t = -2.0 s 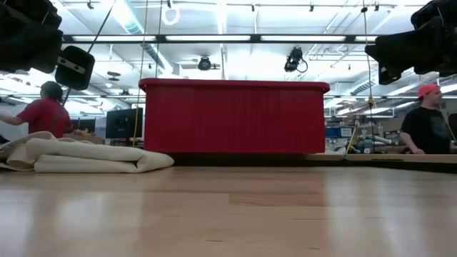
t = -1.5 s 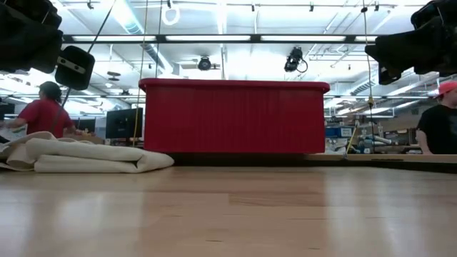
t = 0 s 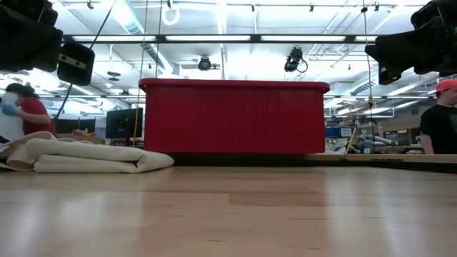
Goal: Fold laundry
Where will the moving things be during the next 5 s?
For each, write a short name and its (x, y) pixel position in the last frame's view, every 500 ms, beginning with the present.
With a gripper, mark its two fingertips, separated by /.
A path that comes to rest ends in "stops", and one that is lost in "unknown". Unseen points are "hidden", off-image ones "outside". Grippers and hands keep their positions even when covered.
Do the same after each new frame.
robot's left gripper: (58, 38)/(55, 36) (68, 37)/(65, 36) outside outside outside outside (136, 36)/(137, 35) (170, 33)/(170, 32) (204, 29)/(207, 10) (227, 44)/(232, 26) (226, 66)/(233, 52)
robot's right gripper: (377, 44)/(366, 52) (377, 44)/(366, 52) (369, 42)/(361, 50) outside outside/(380, 7) (370, 18)/(365, 30) (344, 12)/(341, 24) outside/(321, 7) outside/(312, 2) outside/(310, 3) (299, 2)/(300, 16)

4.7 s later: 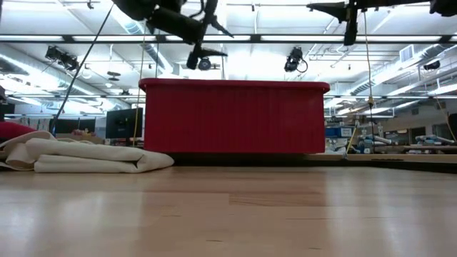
robot's left gripper: (229, 56)/(235, 40) (217, 74)/(225, 62) (228, 93)/(233, 80) (216, 104)/(223, 93) (216, 112)/(223, 104) (221, 109)/(229, 97) (221, 118)/(232, 101) (232, 110)/(240, 95) (236, 105)/(236, 104) (232, 86)/(233, 84) (229, 94)/(231, 90)
robot's right gripper: outside/(306, 7) (296, 8)/(297, 21) (296, 16)/(298, 28) (296, 17)/(297, 29) (295, 18)/(297, 30) (295, 18)/(297, 30) (295, 18)/(297, 30) (295, 18)/(297, 30) (295, 18)/(297, 30) (295, 22)/(297, 33) (289, 39)/(294, 54)

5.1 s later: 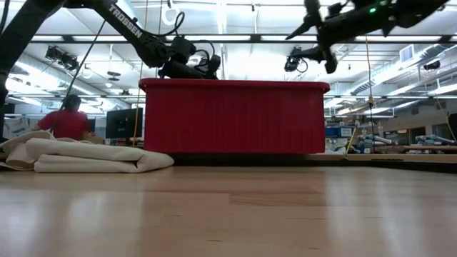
robot's left gripper: (227, 98)/(230, 92) (224, 101)/(230, 90) (226, 93)/(232, 85) (228, 92)/(233, 84) (223, 97)/(229, 90) (225, 86)/(230, 79) (222, 102)/(228, 94) (232, 87)/(238, 77) (231, 89)/(236, 80) (235, 89)/(240, 79) (219, 100)/(226, 93)
robot's right gripper: (284, 42)/(290, 59) (265, 49)/(274, 68) (267, 59)/(278, 75) (260, 59)/(269, 75) (263, 69)/(273, 83) (262, 68)/(271, 82) (261, 67)/(270, 82) (260, 68)/(270, 82) (258, 73)/(270, 84) (257, 71)/(267, 82) (254, 69)/(263, 81)

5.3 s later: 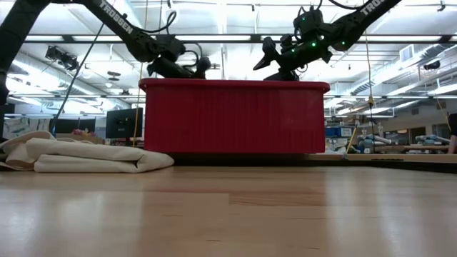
black folded garment: hidden hidden hidden hidden hidden (236, 78) (256, 64) (303, 55) (346, 89) (348, 146) (334, 153)
robot's left gripper: (210, 101)/(216, 92) (211, 108)/(219, 95) (219, 110)/(227, 95) (232, 102)/(238, 87) (236, 106)/(237, 103) (231, 65)/(231, 64) (256, 27)/(256, 25) (299, 1)/outside (336, 61)/(336, 58) (342, 140)/(345, 130) (323, 142)/(332, 108)
robot's right gripper: (254, 68)/(263, 81) (253, 67)/(262, 80) (252, 66)/(261, 79) (252, 66)/(260, 79) (251, 65)/(260, 78) (273, 32)/(281, 44) (299, 17)/(307, 31) outside/(332, 15) stops

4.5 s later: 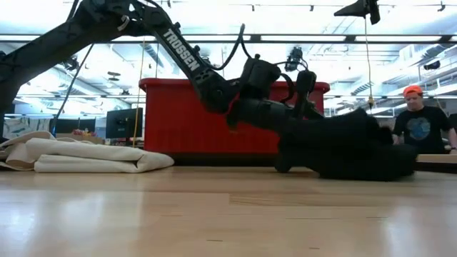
black folded garment: (348, 146) (334, 153) (311, 153) (338, 153) (333, 154) (327, 155) stops
robot's left gripper: (342, 140)/(345, 130) (323, 142)/(332, 108) (306, 153)/(322, 123) (313, 154)/(330, 120) (298, 138)/(316, 110) (281, 120)/(299, 92) (265, 117)/(284, 95) (274, 54)/(286, 30) (231, 61)/(240, 40) (217, 64)/(227, 46) (202, 79)/(212, 62)
robot's right gripper: outside/(332, 15) outside/(332, 15) outside/(332, 13) outside/(330, 16) outside/(329, 16) outside/(329, 14) outside/(328, 13) outside/(324, 12) (295, 13)/(300, 29) (273, 17)/(275, 34) (256, 35)/(260, 49)

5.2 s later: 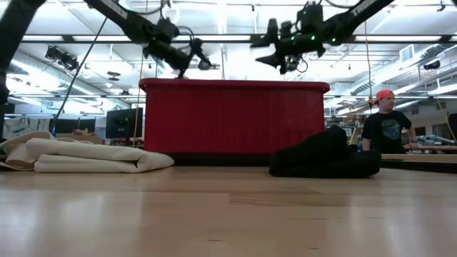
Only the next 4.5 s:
folded blue jeans: hidden hidden hidden hidden hidden hidden hidden hidden (291, 48) (319, 38)
robot's left gripper: (205, 87)/(215, 69) (211, 116)/(222, 100) (225, 122)/(233, 103) (237, 114)/(244, 95) (238, 119)/(247, 101) (250, 122)/(256, 103) (245, 113)/(245, 113) (250, 70)/(250, 70) (258, 42)/(258, 42) outside
robot's right gripper: (250, 47)/(254, 61) (250, 62)/(256, 74) (254, 73)/(260, 84) (265, 95)/(275, 103) (267, 97)/(277, 104) (265, 95)/(274, 103) (270, 69)/(279, 78) (283, 48)/(292, 57) (308, 21)/(317, 31) (329, 6)/(338, 17)

